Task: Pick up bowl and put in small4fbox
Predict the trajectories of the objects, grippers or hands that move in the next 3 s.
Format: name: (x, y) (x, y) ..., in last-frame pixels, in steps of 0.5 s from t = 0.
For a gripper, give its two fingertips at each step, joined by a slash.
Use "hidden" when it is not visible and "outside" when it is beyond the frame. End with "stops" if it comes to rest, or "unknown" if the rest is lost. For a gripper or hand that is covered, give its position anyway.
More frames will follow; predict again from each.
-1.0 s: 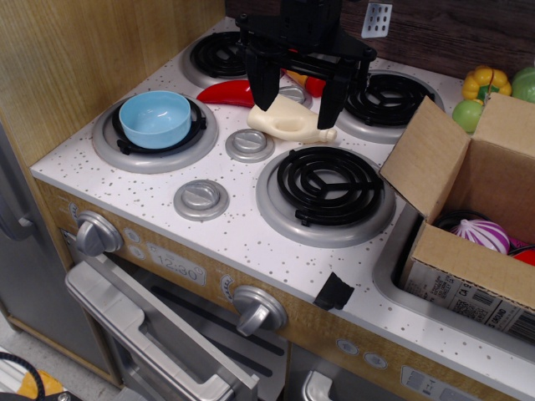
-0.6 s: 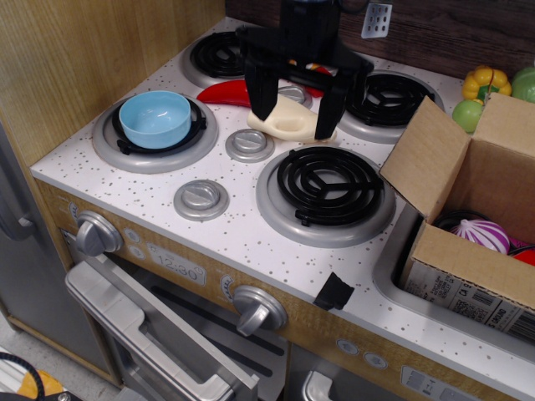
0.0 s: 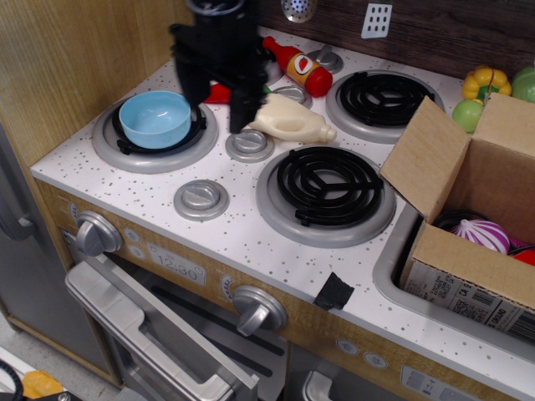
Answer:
light blue bowl: (155, 119) (155, 119) (155, 119) (155, 120) (161, 124) (246, 116) (373, 99)
black robot gripper: (195, 107)/(237, 131) (173, 124)/(207, 151) (158, 128)/(190, 155) (153, 133)/(182, 159) (172, 133)/(189, 153) (270, 117)/(288, 136) (407, 94)/(429, 111)

